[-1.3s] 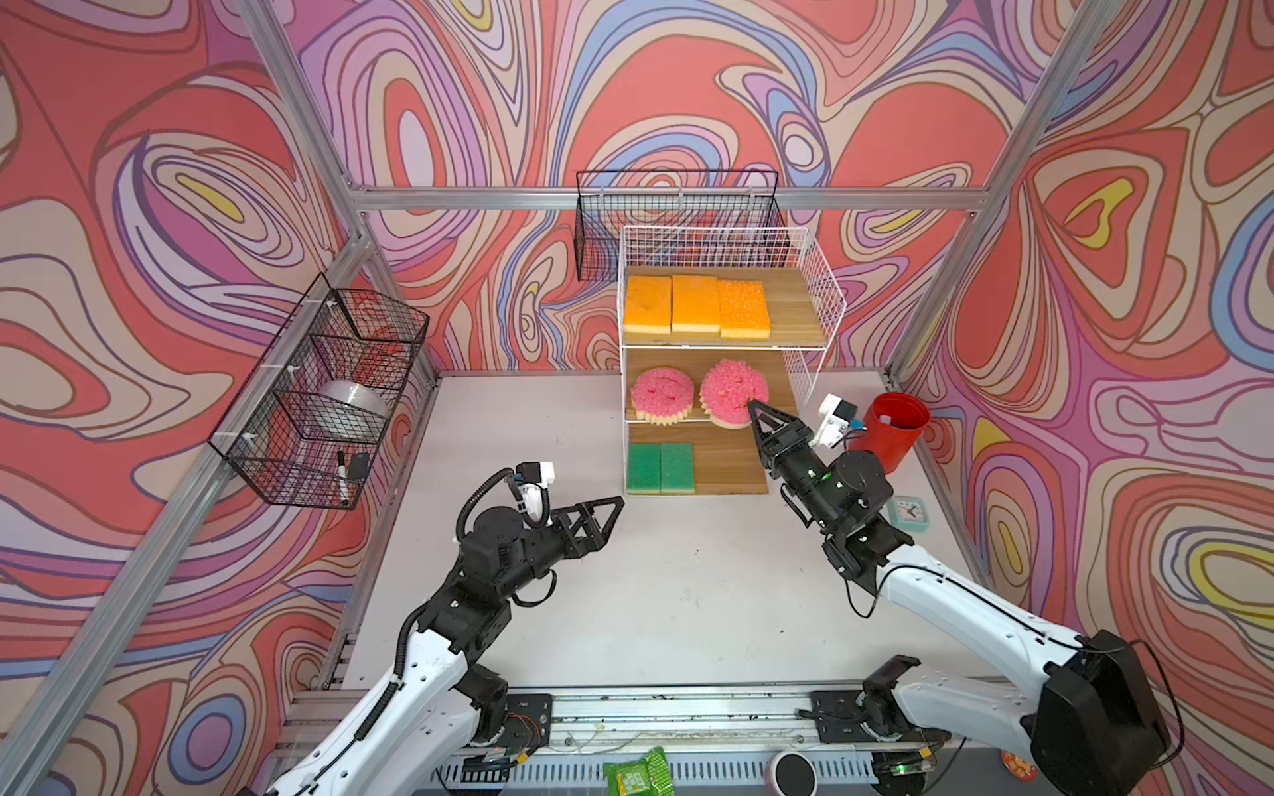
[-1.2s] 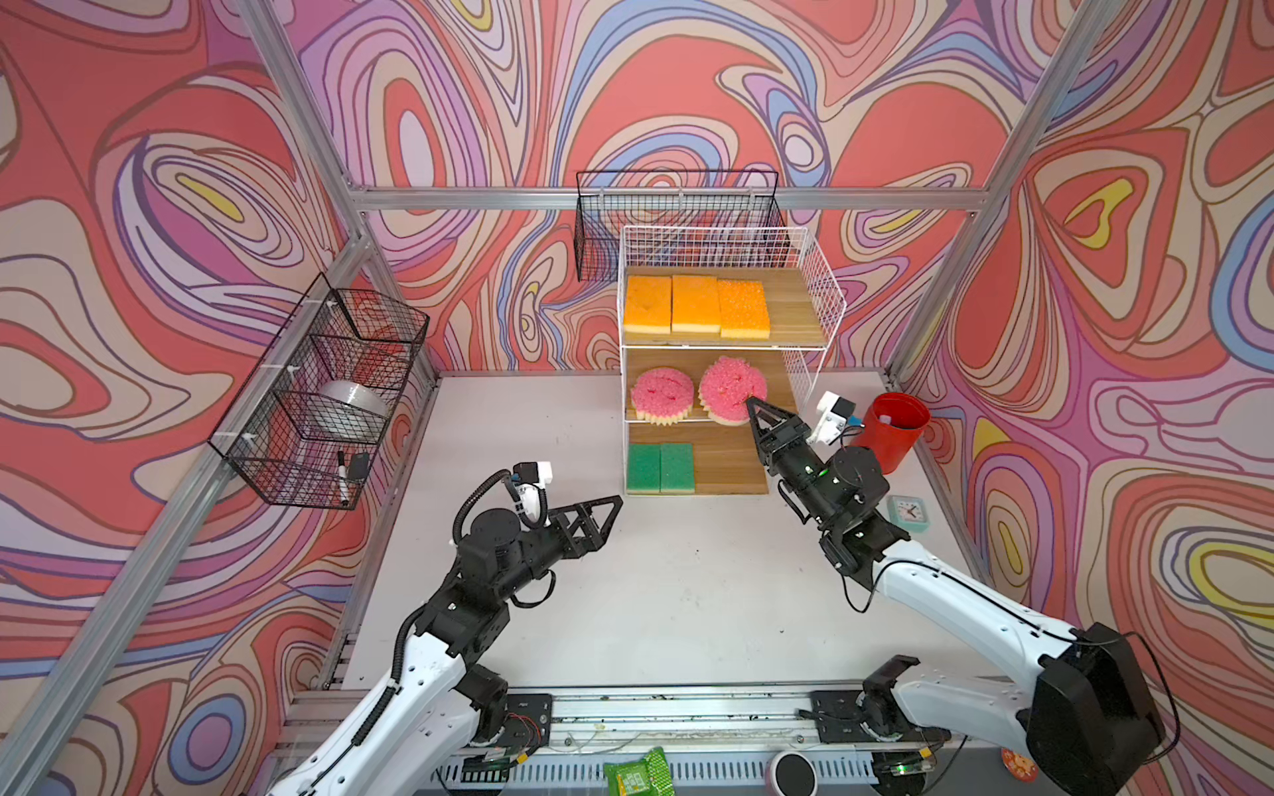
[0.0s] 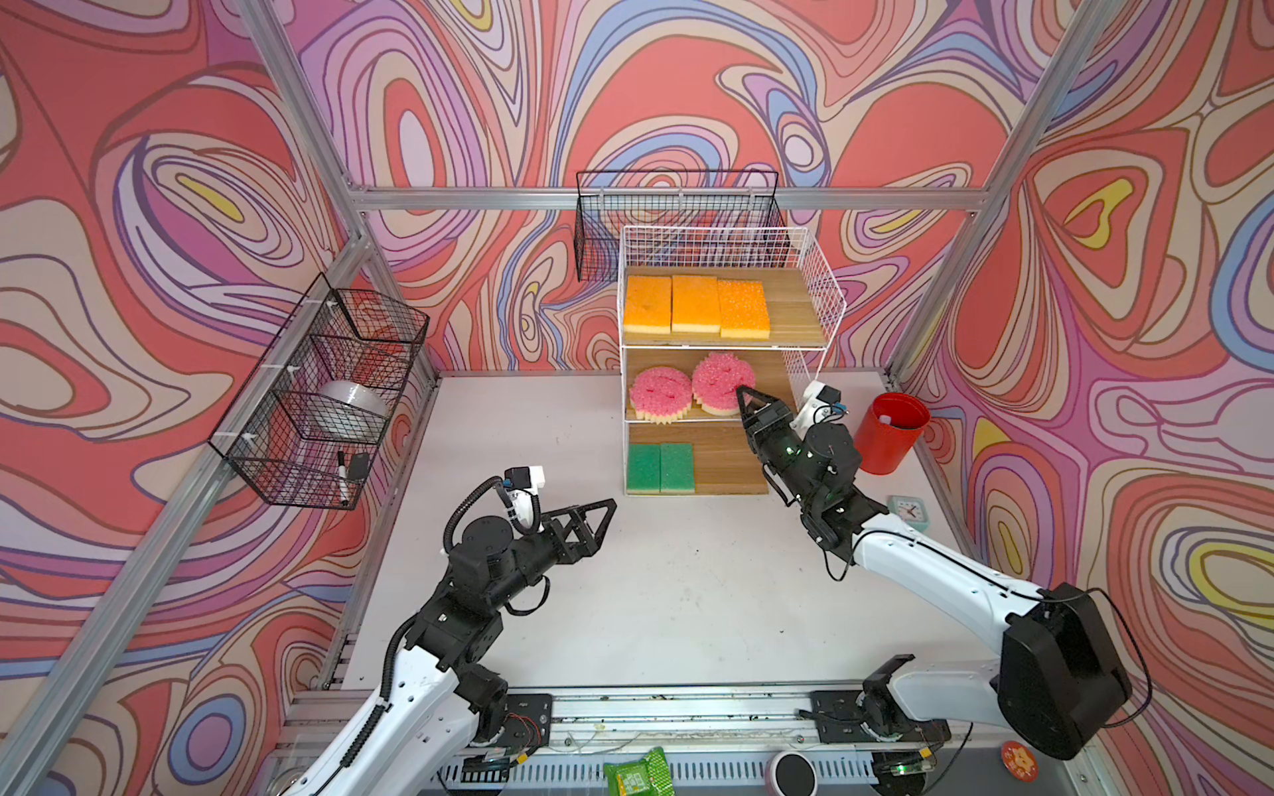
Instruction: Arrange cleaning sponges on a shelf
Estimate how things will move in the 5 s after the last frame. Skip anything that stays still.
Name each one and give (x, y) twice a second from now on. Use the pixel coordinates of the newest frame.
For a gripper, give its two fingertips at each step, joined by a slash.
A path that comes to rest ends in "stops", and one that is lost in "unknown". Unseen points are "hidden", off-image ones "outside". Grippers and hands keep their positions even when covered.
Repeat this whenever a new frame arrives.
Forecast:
robot's right gripper: (739, 388)/(742, 400) (745, 384)/(748, 396) (744, 385)/(747, 398) (744, 382)/(748, 402) (745, 377)/(755, 407) (743, 370)/(759, 403) (733, 384)/(756, 418) (729, 388)/(755, 421) (735, 410)/(761, 433) (714, 402)/(738, 422) (708, 392)/(732, 412)

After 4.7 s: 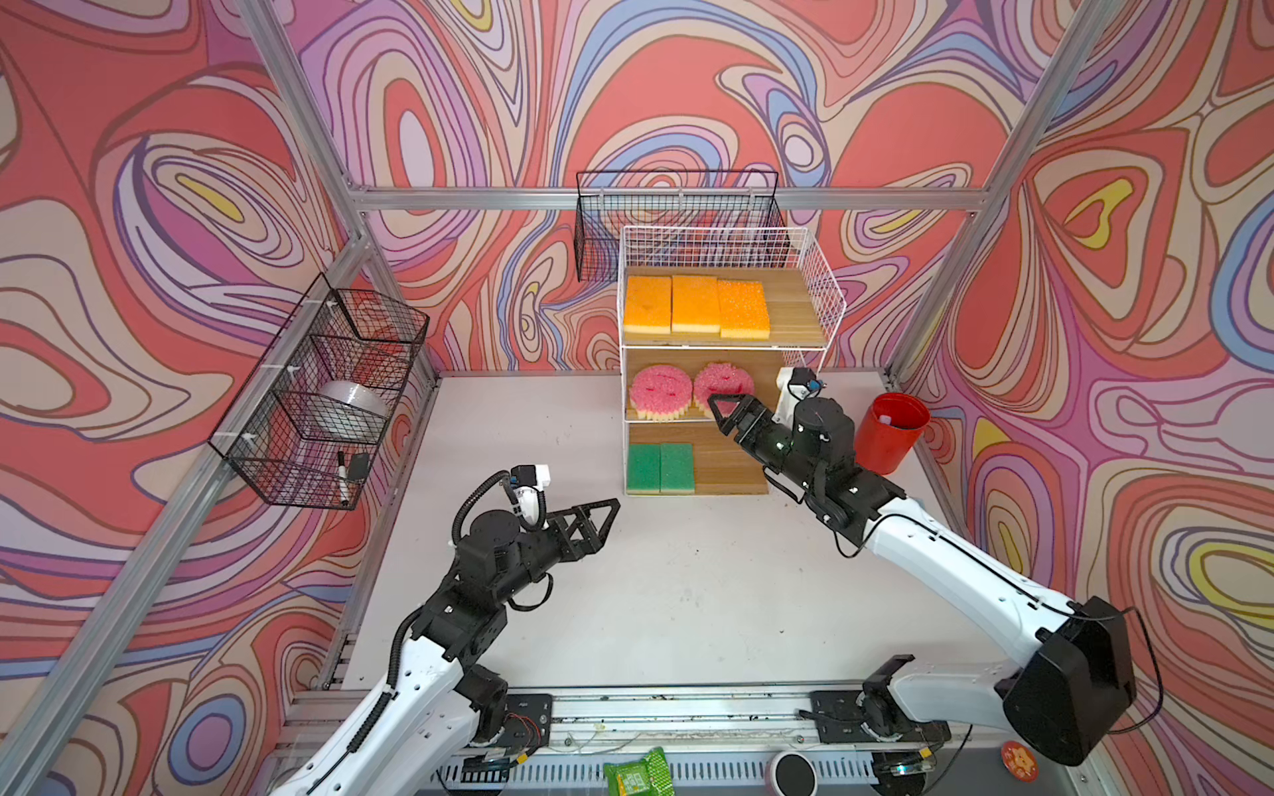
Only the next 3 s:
robot's left gripper: (584, 510)/(617, 503) (584, 512)/(618, 504) (549, 506)/(591, 496) (504, 537)/(556, 523) (482, 526)/(534, 507) (475, 493)/(524, 483) (484, 500)/(532, 496)
robot's right gripper: (710, 397)/(733, 417) (708, 393)/(732, 412) (732, 421)/(760, 435) (790, 483)/(832, 493) (823, 484)/(874, 499) (824, 472)/(870, 486) (817, 485)/(864, 493)

